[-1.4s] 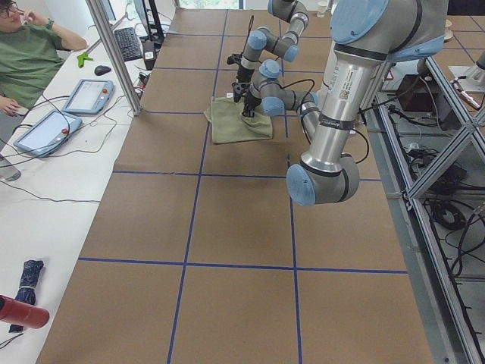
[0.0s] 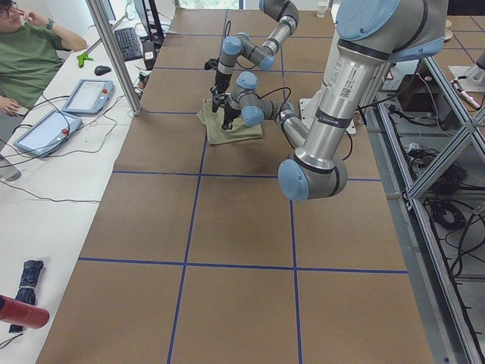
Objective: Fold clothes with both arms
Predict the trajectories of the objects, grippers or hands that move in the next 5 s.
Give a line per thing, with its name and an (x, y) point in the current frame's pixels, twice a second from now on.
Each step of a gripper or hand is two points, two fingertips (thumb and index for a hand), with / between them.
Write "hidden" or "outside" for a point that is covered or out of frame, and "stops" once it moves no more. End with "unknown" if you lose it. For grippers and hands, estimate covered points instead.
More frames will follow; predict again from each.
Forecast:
robot's left gripper: (223, 129)/(223, 129) (222, 131)/(223, 125) (215, 133)/(219, 118) stops
robot's right gripper: (215, 101)/(216, 101) (212, 102)/(216, 98) (215, 97)/(222, 89) (234, 107)/(236, 97) (227, 110)/(229, 99) (208, 105)/(212, 93) (189, 90)/(195, 78) (196, 99)/(204, 90) (202, 108)/(210, 101) (203, 109)/(207, 105) (202, 105)/(202, 105)

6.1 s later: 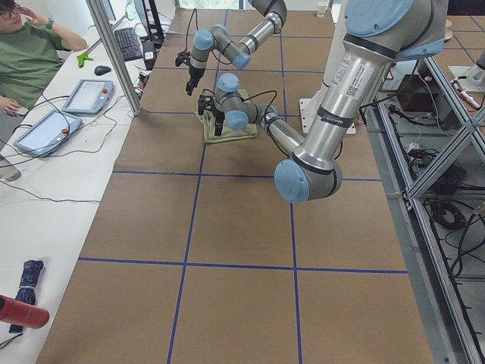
olive green shirt: (227, 117) (227, 116) (227, 116) (227, 116) (227, 116) (226, 116) (222, 120) (218, 124) stops
hand on the left: (20, 107)/(18, 114) (20, 107)/(18, 114) (20, 107)/(18, 114) (20, 107)/(18, 114) (20, 107)/(18, 114) (21, 106)/(18, 113) (26, 86)/(26, 91) (31, 66)/(34, 70) (44, 65)/(47, 69) (59, 69)/(62, 72) (51, 66)/(56, 69)
hand on the right: (20, 14)/(13, 8) (21, 15)/(13, 8) (21, 15)/(13, 9) (20, 15)/(13, 9) (17, 14)/(12, 8) (16, 14)/(12, 8) (28, 17)/(25, 11) (41, 20)/(39, 14) (55, 34)/(55, 33) (70, 50)/(72, 55) (76, 50)/(79, 55)
robot's left gripper: (216, 135)/(217, 119) (213, 138)/(211, 125) (214, 137)/(212, 127) (215, 137)/(214, 128) (215, 135)/(215, 132) (212, 136)/(212, 135) (206, 142)/(206, 142) (193, 141)/(193, 141) (187, 140)/(187, 139) (171, 149)/(180, 136) (151, 175)/(169, 162)
robot's right gripper: (189, 95)/(194, 89) (183, 84)/(190, 75) (183, 84)/(190, 74) (183, 84)/(190, 74) (183, 84)/(190, 74) (184, 84)/(190, 74) (184, 83)/(191, 74) (184, 83)/(191, 74) (186, 82)/(191, 72) (189, 61)/(190, 51) (203, 22)/(199, 14)

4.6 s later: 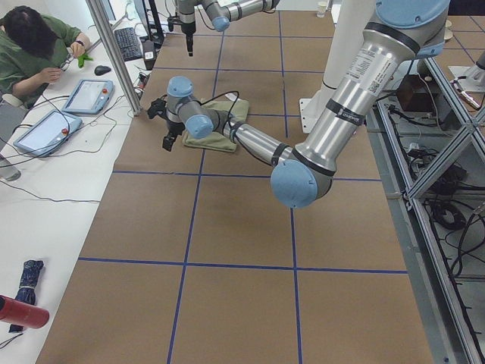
hand on the left: (61, 70)/(64, 72) (50, 66)/(55, 69) (40, 62)/(47, 66) (39, 62)/(45, 66) (43, 65)/(49, 68) (44, 64)/(50, 67) (44, 64)/(51, 66) (43, 61)/(49, 63) (42, 57)/(48, 60) (40, 55)/(46, 58) (37, 53)/(42, 56)
hand on the right: (71, 52)/(74, 57) (77, 50)/(80, 55) (82, 48)/(86, 53) (84, 47)/(88, 52) (83, 46)/(88, 52) stops
robot's left gripper: (169, 150)/(179, 137) (149, 180)/(168, 166) (151, 228)/(171, 208) (192, 270)/(206, 244) (214, 271)/(224, 243) (217, 271)/(225, 243) (216, 272)/(223, 243) (213, 267)/(221, 239) stops
robot's right gripper: (190, 57)/(190, 47) (205, 19)/(201, 11) (233, 4)/outside (251, 6)/outside stops

